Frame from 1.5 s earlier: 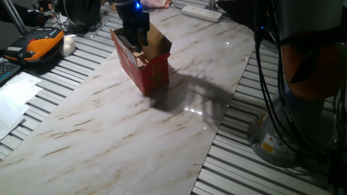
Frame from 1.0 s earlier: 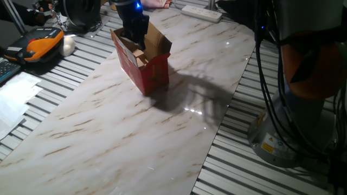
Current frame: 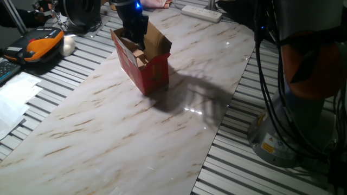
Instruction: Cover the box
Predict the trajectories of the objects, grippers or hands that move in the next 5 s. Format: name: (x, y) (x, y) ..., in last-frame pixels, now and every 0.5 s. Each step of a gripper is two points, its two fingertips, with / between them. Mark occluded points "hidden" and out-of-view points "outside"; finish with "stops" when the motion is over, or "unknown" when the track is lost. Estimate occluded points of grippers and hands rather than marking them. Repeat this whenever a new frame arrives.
gripper: (142, 47)/(142, 47) (141, 47)/(141, 47) (141, 47)/(141, 47) (141, 47)/(141, 47) (140, 43)/(140, 43) (138, 38)/(138, 38) (138, 34)/(138, 34) (137, 30)/(137, 30) (138, 30)/(138, 30) (139, 33)/(139, 33) (151, 50)/(151, 50)

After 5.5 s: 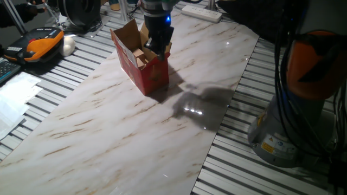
gripper: (161, 57)/(161, 57) (158, 58)/(158, 58) (151, 50)/(151, 50) (148, 50)/(148, 50) (147, 56)/(147, 56) (149, 60)/(149, 60) (147, 55)/(147, 55) (148, 44)/(148, 44) (147, 39)/(147, 39) stops

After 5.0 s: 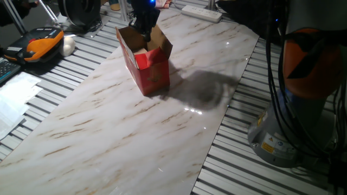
gripper: (147, 39)/(147, 39) (142, 23)/(142, 23) (137, 15)/(137, 15) (130, 15)/(130, 15) (130, 15)/(130, 15) (125, 14)/(125, 14) (122, 21)/(122, 21) (127, 29)/(127, 29) (130, 36)/(130, 36) stops

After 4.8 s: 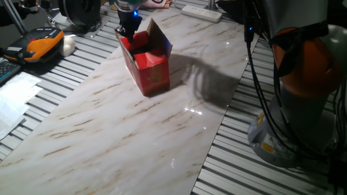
gripper: (130, 39)/(130, 39) (131, 33)/(131, 33) (136, 26)/(136, 26) (138, 28)/(138, 28) (139, 37)/(139, 37) (137, 38)/(137, 38) (137, 36)/(137, 36) (141, 27)/(141, 27) (146, 21)/(146, 21) (151, 15)/(151, 15) (157, 17)/(157, 17)

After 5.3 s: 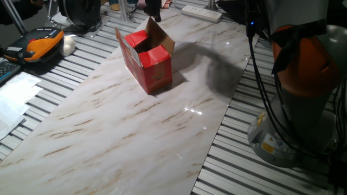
gripper: (158, 21)/(158, 21) (153, 21)/(153, 21) (147, 26)/(147, 26) (145, 36)/(145, 36) (146, 43)/(146, 43) (148, 45)/(148, 45) (149, 47)/(149, 47) (149, 47)/(149, 47) (146, 42)/(146, 42) (141, 40)/(141, 40) (133, 33)/(133, 33)

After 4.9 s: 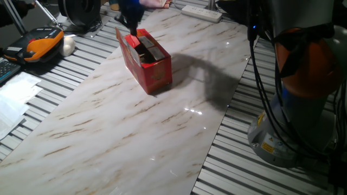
gripper: (134, 34)/(134, 34) (127, 30)/(127, 30) (122, 32)/(122, 32) (119, 36)/(119, 36) (122, 41)/(122, 41) (129, 40)/(129, 40) (135, 42)/(135, 42) (137, 46)/(137, 46) (136, 49)/(136, 49) (136, 51)/(136, 51) (136, 44)/(136, 44)

